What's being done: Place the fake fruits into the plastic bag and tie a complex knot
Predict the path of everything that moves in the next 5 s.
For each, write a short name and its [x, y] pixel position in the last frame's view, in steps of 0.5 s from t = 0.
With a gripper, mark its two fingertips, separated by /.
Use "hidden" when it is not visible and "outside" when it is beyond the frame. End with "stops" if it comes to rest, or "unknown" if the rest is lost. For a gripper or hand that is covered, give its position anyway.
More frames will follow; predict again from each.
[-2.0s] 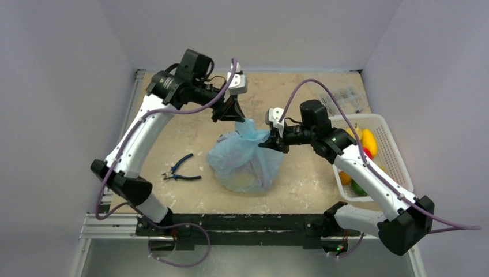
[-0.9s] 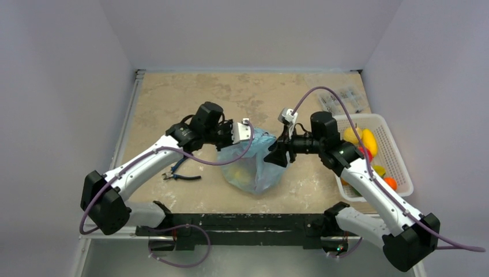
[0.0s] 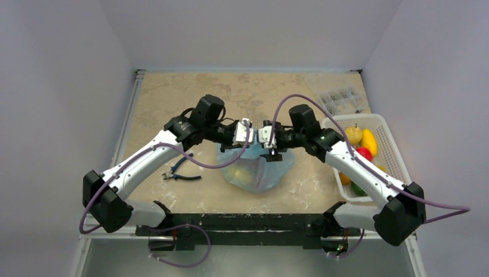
light blue printed plastic bag: [256, 163] [254, 160] [257, 159] [256, 155] [256, 152] [257, 152] [257, 152] [259, 153] [262, 157] [266, 157] [267, 158]
robot's left gripper: [250, 146]/[249, 146] [247, 154]/[247, 155] [268, 150]/[268, 151] [261, 150]/[261, 151] [263, 146]/[263, 147] [263, 140]/[264, 141] [265, 137]/[265, 137] [267, 134]/[267, 135] [271, 142]/[271, 143] [271, 137]/[272, 137] [274, 135]/[274, 136]
robot's right gripper: [260, 155]/[258, 134] [255, 139]/[255, 138] [261, 144]/[261, 143] [261, 155]/[266, 148] [266, 114]/[268, 111] [260, 140]/[262, 135] [263, 132]/[266, 129] [263, 140]/[267, 135] [263, 150]/[265, 145] [277, 139]/[278, 134] [275, 139]/[276, 137]

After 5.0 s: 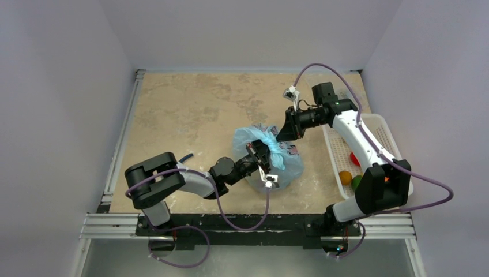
robot's left gripper: [274, 136]/[274, 136] [277, 138]/[277, 138] [279, 142]/[279, 143] [281, 146]/[281, 147] [265, 148]/[267, 155] [245, 135]/[251, 152] [247, 162]/[250, 178] [265, 164]/[270, 174] [268, 159]/[268, 160] [254, 157]/[254, 158] [247, 152]/[247, 153]
robot's right gripper: [275, 140]/[276, 139] [273, 150]/[274, 146] [272, 147]/[272, 142] [274, 147]/[274, 146] [273, 143]/[273, 142] [273, 142]/[273, 141] [274, 142]/[274, 142] [275, 139]/[276, 138] [276, 140]/[277, 140] [282, 139]/[282, 138] [291, 135]/[291, 134]

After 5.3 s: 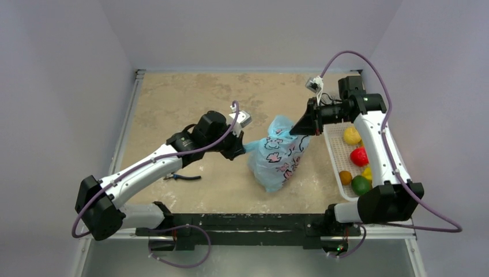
light blue printed plastic bag: [277, 154] [258, 160] [261, 165] [262, 165] [262, 166] [260, 165] [253, 159] stops
robot's left gripper: [243, 150]/[244, 151] [219, 150]/[219, 150] [228, 154]/[229, 155] [230, 153]/[231, 154] [230, 153]/[231, 153] [231, 152]/[232, 152] [225, 149]/[226, 150] [222, 148]/[223, 148] [224, 149]/[225, 150] [227, 136]/[229, 144] [262, 145]/[262, 151]
robot's right gripper: [291, 132]/[291, 131] [301, 131]/[301, 131] [281, 157]/[281, 150] [275, 163]/[279, 155] [277, 169]/[280, 157] [277, 172]/[279, 163] [272, 153]/[273, 152] [276, 142]/[276, 141] [272, 142]/[272, 141] [269, 145]/[269, 145] [268, 146]/[268, 145]

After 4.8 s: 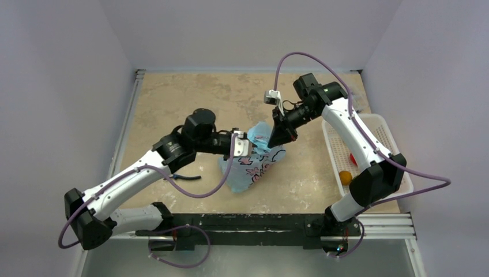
robot's left gripper: [257, 147]/[257, 151] [263, 141]/[262, 147] [263, 144]/[262, 150] [265, 144]/[265, 150] [263, 142]/[263, 142] [264, 142]/[264, 143] [260, 142]/[260, 143] [259, 145]/[260, 145] [261, 145]/[261, 146] [257, 144]/[257, 152] [226, 143]/[227, 161]
robot's right gripper: [268, 146]/[268, 145] [268, 146]/[268, 145] [269, 147]/[269, 146] [269, 147]/[269, 146] [275, 151]/[275, 141] [265, 148]/[265, 147] [266, 154]/[268, 145] [272, 152]/[273, 128] [259, 154]/[259, 139] [259, 147]/[259, 145] [261, 148]/[261, 146]

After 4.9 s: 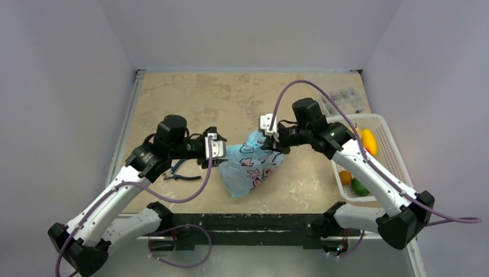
light blue printed plastic bag: [250, 164] [250, 163] [250, 163] [249, 161] [247, 158] [244, 155] [238, 156] [238, 158] stops
robot's left gripper: [227, 141]/[228, 158] [223, 144]/[224, 158] [229, 143]/[229, 156] [229, 148]/[229, 149] [218, 141]/[218, 141] [211, 143]/[211, 144] [196, 146]/[196, 146] [195, 148]/[195, 149] [203, 149]/[203, 150] [206, 147]/[207, 157] [208, 148]/[209, 160]
robot's right gripper: [261, 148]/[261, 146] [260, 146]/[260, 144] [260, 145]/[260, 144] [262, 145]/[262, 144] [277, 137]/[277, 136] [289, 145]/[289, 144] [306, 152]/[306, 151] [299, 157]/[304, 136] [268, 166]/[264, 143] [272, 164]/[270, 151] [268, 163]/[267, 147]

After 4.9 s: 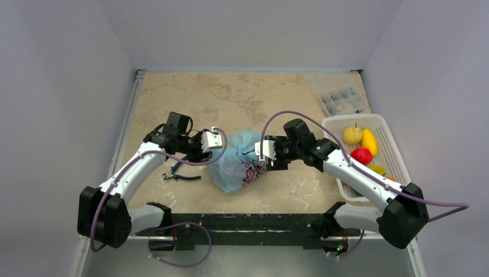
light blue printed plastic bag: [238, 161] [238, 161] [238, 161] [240, 158] [242, 155] [244, 152] [242, 136] [242, 132] [240, 136] [237, 142] [239, 142]
robot's left gripper: [208, 148]/[209, 160] [208, 148]/[210, 159] [208, 147]/[210, 160] [204, 152]/[206, 163] [206, 152]/[207, 152] [204, 145]/[205, 145] [202, 123]/[203, 123] [202, 132]/[203, 132] [201, 136]/[201, 136] [192, 140]/[194, 141] [197, 122]/[211, 138]
robot's right gripper: [269, 163]/[268, 147] [267, 154]/[266, 141] [264, 158]/[262, 144] [264, 153]/[264, 152] [275, 148]/[275, 147] [279, 145]/[279, 144] [281, 120]/[281, 119] [282, 128]/[283, 127] [285, 136]/[286, 135] [301, 138]/[302, 137] [292, 128]/[305, 111]

